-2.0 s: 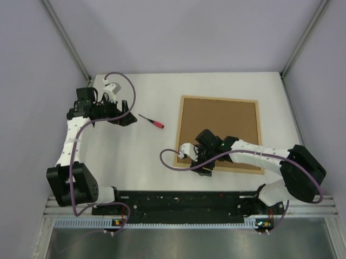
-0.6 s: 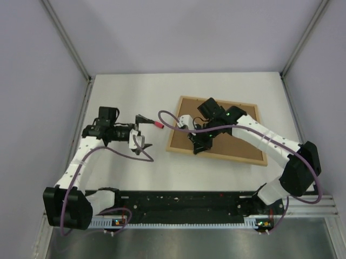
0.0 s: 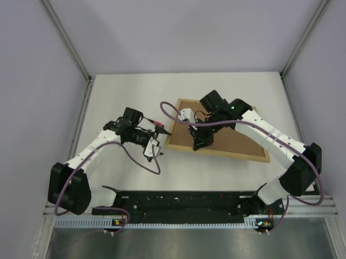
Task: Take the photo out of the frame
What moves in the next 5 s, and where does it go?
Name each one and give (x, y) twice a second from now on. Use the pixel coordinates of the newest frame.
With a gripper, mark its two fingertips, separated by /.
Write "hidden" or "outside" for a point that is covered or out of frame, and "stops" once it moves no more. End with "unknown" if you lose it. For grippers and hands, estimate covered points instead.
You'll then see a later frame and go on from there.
wooden picture frame: (217, 129) (217, 132) (217, 134) (217, 134) (217, 134) (212, 131) (208, 129) (209, 127) (214, 125) (216, 116) (216, 111)
brown backing board: (217, 129) (217, 132) (217, 134) (217, 134) (217, 134) (212, 131) (208, 129) (209, 127) (214, 125) (216, 116) (216, 111)
robot's left gripper: (171, 135)/(163, 153) (179, 128)/(174, 146) (164, 136)/(161, 155) (163, 136)/(160, 155) (163, 137)/(160, 156) (164, 137)/(159, 155) (167, 138)/(159, 155) (170, 132)/(164, 149) (170, 127)/(169, 130) (173, 118)/(173, 122) (171, 114)/(171, 118)
robot's right gripper: (194, 148)/(194, 148) (190, 143)/(190, 143) (207, 170)/(207, 161) (210, 174)/(210, 165) (209, 168)/(209, 168) (201, 163)/(201, 163) (197, 152)/(197, 152) (195, 150)/(195, 150) (199, 143)/(199, 143) (199, 140)/(200, 124) (234, 114)/(241, 91)

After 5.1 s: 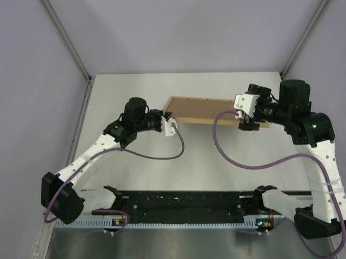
wooden picture frame: (215, 111) (210, 108) (208, 106) (208, 106) (207, 107) (201, 101) (202, 86) (204, 70) (224, 62) (223, 102) (240, 117)
sunset photo with white mat: hidden hidden hidden hidden hidden (201, 102) (201, 88) (203, 72) (222, 62) (222, 102) (239, 117)
brown backing board: (215, 110) (210, 107) (208, 105) (208, 105) hidden hidden hidden hidden hidden hidden hidden
robot's left gripper: (171, 114)/(171, 118) (170, 111)/(170, 115) (170, 108)/(170, 112) (168, 109)/(168, 114) (165, 107)/(166, 115) (129, 74)/(145, 92) (107, 73)/(128, 85) (118, 90)/(136, 101) (123, 93)/(140, 105) (131, 98)/(146, 110) (151, 104)/(163, 115)
robot's right gripper: (239, 117)/(245, 94) (247, 129)/(249, 107) (233, 127)/(232, 106) (215, 119)/(213, 110) (213, 110)/(213, 108) (212, 100)/(212, 97) (211, 86)/(212, 84) (212, 66)/(214, 64) (250, 51)/(251, 52) (247, 98)/(248, 99) (268, 117)/(269, 118)

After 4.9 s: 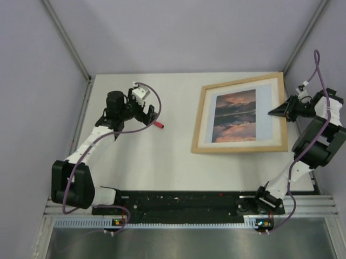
wooden picture frame: (241, 115) (240, 124) (238, 127) (238, 127) (238, 128) (234, 134) (230, 142) (230, 142) (230, 142) (229, 130) (227, 124)
sunset photo with white mat: (239, 116) (239, 124) (238, 127) (238, 127) (237, 128) (234, 134) (229, 141) (229, 141) (229, 141) (228, 130) (227, 124)
robot's left gripper: (145, 103)/(158, 114) (174, 115)/(184, 124) (187, 110)/(199, 118) (188, 115)/(200, 125) (192, 117)/(201, 124) (197, 119)/(198, 120) (195, 118)/(198, 120) (195, 118)/(197, 120) (195, 118)/(197, 120) (191, 118)/(193, 119) (187, 120)/(190, 121)
robot's right gripper: (268, 114)/(269, 115) (267, 126)/(270, 128) (277, 121)/(289, 123) (274, 125)/(288, 125) (274, 131)/(286, 131) (277, 130)/(284, 130) (267, 142)/(277, 143) (270, 146)/(283, 146) (267, 152)/(276, 154) (267, 129)/(271, 129) (261, 115)/(264, 115)

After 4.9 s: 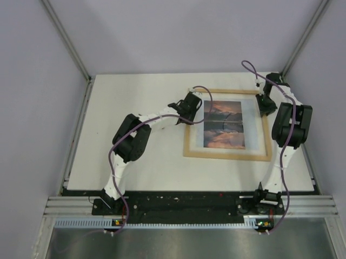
wooden picture frame: (227, 124) (227, 122) (219, 117) (213, 117) (214, 119) (216, 119) (213, 121) (205, 117) (188, 112) (143, 128) (139, 125)
robot's left gripper: (187, 120)/(190, 121) (186, 117)/(189, 118) (191, 109)/(191, 109) (167, 110)/(168, 110) (168, 117)/(175, 120) (167, 117)/(178, 121) (171, 118)/(176, 119) (169, 109)/(172, 110) (141, 96)/(145, 97) (97, 121)/(101, 121) (97, 118)/(101, 119)
robot's right gripper: (261, 116)/(264, 115) (260, 113)/(263, 112) (257, 90)/(260, 89) (241, 94)/(244, 93) (244, 99)/(247, 98) (247, 99)/(249, 98) (248, 101)/(250, 100) (247, 104)/(249, 104) (224, 101)/(226, 101) (174, 111)/(176, 110) (169, 117)/(174, 113)

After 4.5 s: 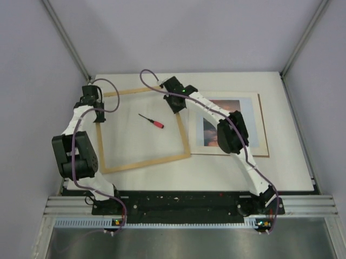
wooden picture frame: (140, 129) (138, 125) (137, 121) (134, 119) stops
robot's left gripper: (97, 121)/(101, 121) (97, 118)/(101, 119) (98, 111)/(102, 111) (92, 109)/(100, 110) (88, 101)/(105, 104) (148, 85)/(164, 94) (174, 111)/(187, 118) (185, 115)/(198, 118) (189, 118)/(202, 120) stops
robot's right gripper: (174, 111)/(176, 110) (169, 117)/(174, 113) (160, 122)/(169, 114) (196, 111)/(207, 103) (246, 124)/(259, 122) (255, 127)/(267, 128) (254, 130)/(264, 131) (254, 132)/(264, 132) (252, 134)/(261, 135) stops

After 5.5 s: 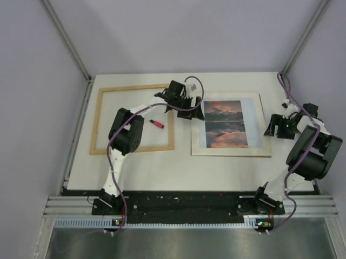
sunset photo with white mat: (229, 124) (227, 124) (223, 123) (219, 122) stops
brown backing board: (229, 125) (228, 125) (224, 124) (221, 124) stops
robot's left gripper: (191, 118)/(203, 119) (193, 119)/(204, 120) (196, 119)/(207, 120) (199, 119)/(209, 120) (203, 121)/(213, 122) (204, 122)/(214, 123) (203, 121)/(213, 122) (176, 107)/(188, 108) (179, 110)/(191, 112) (180, 110)/(191, 110) (181, 110)/(190, 109)
robot's right gripper: (265, 134)/(276, 136) (259, 136)/(266, 138) (259, 131)/(263, 134) (255, 132)/(257, 135) (255, 130)/(257, 133) (249, 129)/(251, 132) (245, 134)/(245, 134) (245, 136)/(245, 136) stops

